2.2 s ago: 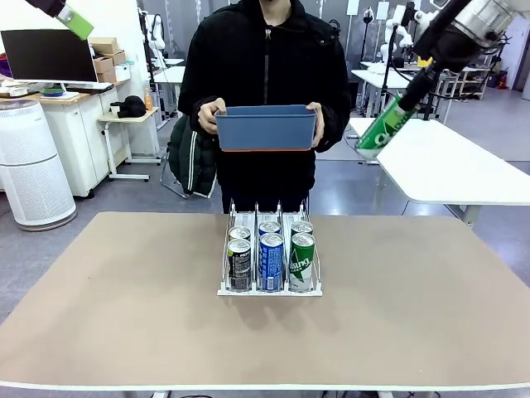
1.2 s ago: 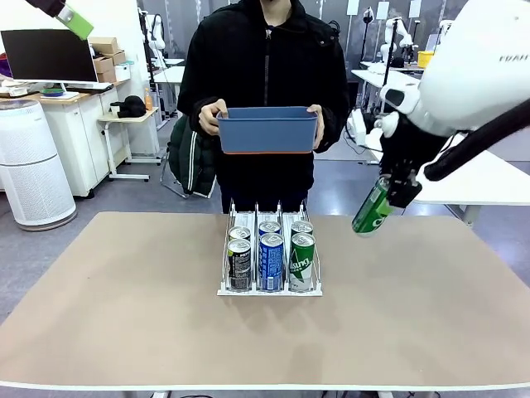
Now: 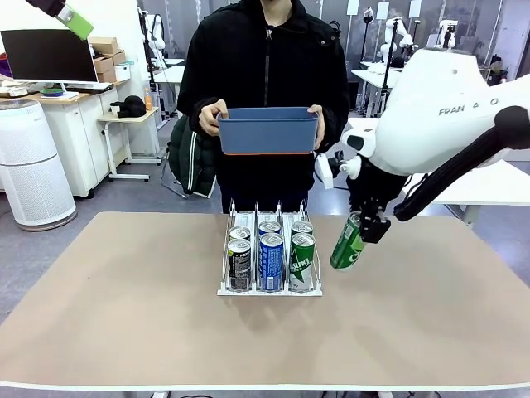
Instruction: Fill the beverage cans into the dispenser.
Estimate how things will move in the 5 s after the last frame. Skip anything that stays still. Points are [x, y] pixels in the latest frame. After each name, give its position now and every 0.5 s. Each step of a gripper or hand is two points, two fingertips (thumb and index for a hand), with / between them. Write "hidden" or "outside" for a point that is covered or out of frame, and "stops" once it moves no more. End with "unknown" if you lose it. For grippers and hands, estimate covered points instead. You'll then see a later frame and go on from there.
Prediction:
green soda can: [349, 241] [335, 249] [321, 256] [308, 258] [304, 256] [305, 255] [308, 256] [305, 260] stops
green soda can: [301, 262] [301, 262] [301, 262] [301, 259] [302, 253] [303, 249] stops
green soda can: [301, 247] [301, 247] [301, 247] [300, 245] [299, 241] [298, 238] stops
robot's right gripper: [352, 227]/[358, 245] [337, 246]/[344, 265] [323, 249]/[329, 266] [307, 242]/[312, 261] [307, 242]/[312, 261] [308, 240]/[313, 259] [310, 245]/[315, 264] [308, 247]/[313, 268] [310, 235]/[317, 263] [311, 212]/[317, 243] [317, 204]/[320, 232]

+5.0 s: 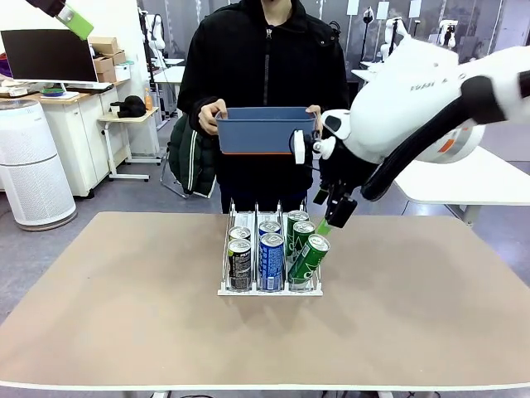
robot's right gripper: [317, 204]/[320, 232] [323, 196]/[325, 224] [323, 197]/[325, 225] [323, 197]/[325, 225] [323, 197]/[325, 225] [323, 197]/[325, 225] [340, 165]/[337, 188] [410, 82]/[405, 94] [431, 44]/[425, 50] [453, 17]/[443, 21] [457, 10]/[447, 13]

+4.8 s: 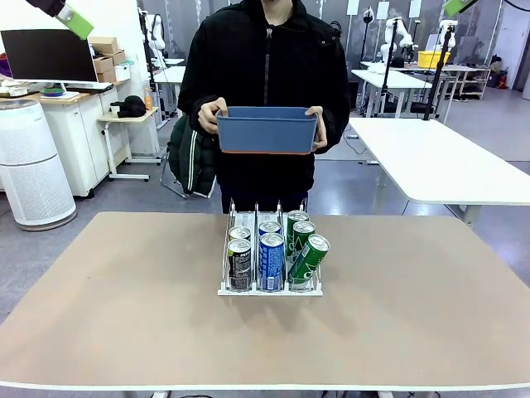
black Pepsi can: hidden hidden hidden hidden [255, 109] [234, 108] [200, 107] [165, 105] [170, 107] [175, 109] [175, 111]
hand on the left: [225, 114]/[217, 122] [225, 113]/[217, 121] [236, 112]/[235, 117] [246, 111]/[254, 113] [251, 107]/[257, 112] [237, 104]/[234, 114] [212, 104]/[196, 117] [186, 104]/[157, 119] [191, 106]/[161, 121] [196, 109]/[166, 122] [197, 111]/[166, 123]

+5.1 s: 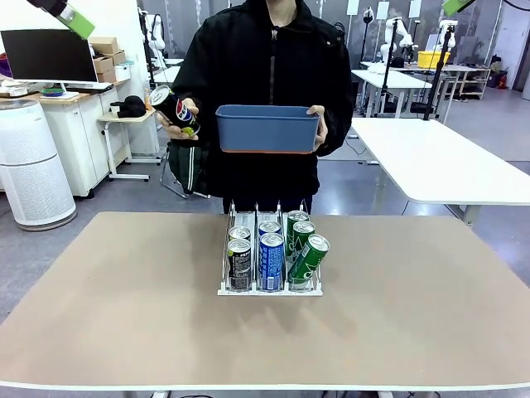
robot's left gripper: [91, 37]/[80, 28] [124, 53]/[100, 41] [155, 87]/[135, 74] [164, 98]/[146, 84] [170, 102]/[152, 89] [175, 109]/[158, 96] [175, 113]/[158, 101] [174, 112]/[169, 109] [170, 111]/[170, 111] [174, 114]/[164, 106] [175, 114]/[164, 107]

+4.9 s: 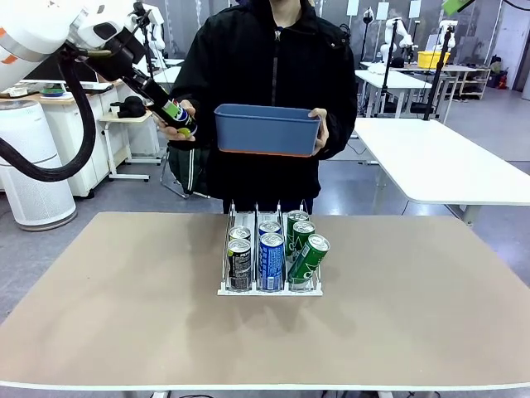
black Pepsi can: [171, 114] [172, 114] [172, 114] [172, 114] [172, 116] [182, 143] [189, 192] [192, 203] [201, 215] [222, 244] [228, 248]
hand on the left: [194, 111]/[163, 125] [195, 99]/[155, 131] [190, 96]/[150, 131] [191, 102]/[164, 145] [212, 105]/[209, 141] [220, 104]/[220, 137] [222, 104]/[222, 136] stops
robot's left gripper: [175, 114]/[164, 107] [175, 115]/[164, 107] [175, 115]/[164, 107] [175, 115]/[164, 107] [175, 115]/[164, 107] [184, 140]/[171, 130] [198, 198]/[186, 185] [197, 204]/[185, 192] [210, 219]/[197, 207] [236, 248]/[219, 237] [248, 259]/[232, 249]

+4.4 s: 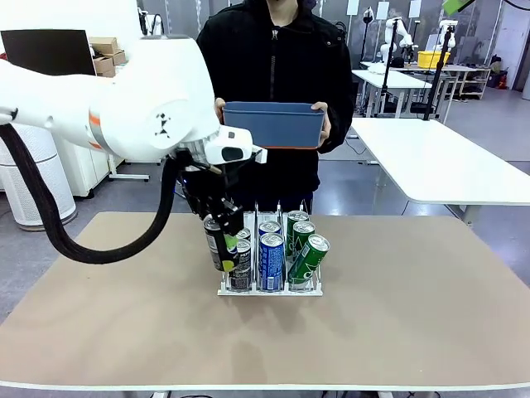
black Pepsi can: [221, 243] [227, 247] [233, 251] [238, 255] [232, 250] [233, 257] [236, 262] [239, 264] stops
black Pepsi can: [239, 265] [240, 261] [240, 258] [240, 255] [240, 250] stops
black Pepsi can: [240, 250] [241, 248] [241, 245] [242, 243] stops
robot's left gripper: [231, 246]/[215, 234] [249, 258]/[232, 247] [246, 260]/[231, 249] [248, 255]/[233, 245] [239, 252]/[224, 242] [240, 258]/[226, 248] [243, 266]/[229, 256] [246, 266]/[226, 252] [246, 251]/[221, 234] [247, 239]/[221, 221] [247, 240]/[221, 222]

